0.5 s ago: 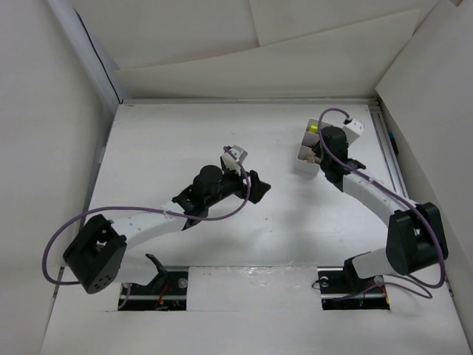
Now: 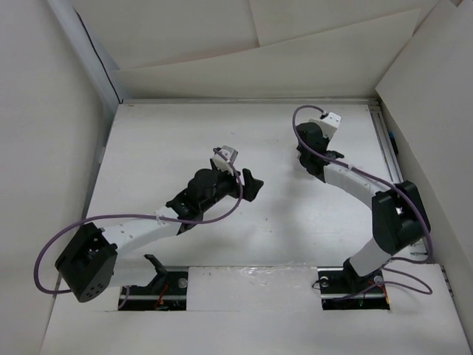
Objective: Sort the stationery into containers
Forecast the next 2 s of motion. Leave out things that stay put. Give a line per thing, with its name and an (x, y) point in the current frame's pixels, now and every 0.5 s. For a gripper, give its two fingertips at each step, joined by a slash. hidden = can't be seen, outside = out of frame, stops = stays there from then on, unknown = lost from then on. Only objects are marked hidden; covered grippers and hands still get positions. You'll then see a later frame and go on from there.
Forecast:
robot's left gripper: (240, 172)/(263, 182) (235, 170)/(259, 179) (231, 170)/(256, 177) (228, 169)/(254, 175) (221, 170)/(247, 174)
robot's right gripper: (308, 141)/(315, 144) (310, 142)/(317, 145) (311, 143)/(318, 146) (306, 140)/(320, 147) (303, 136)/(326, 147)

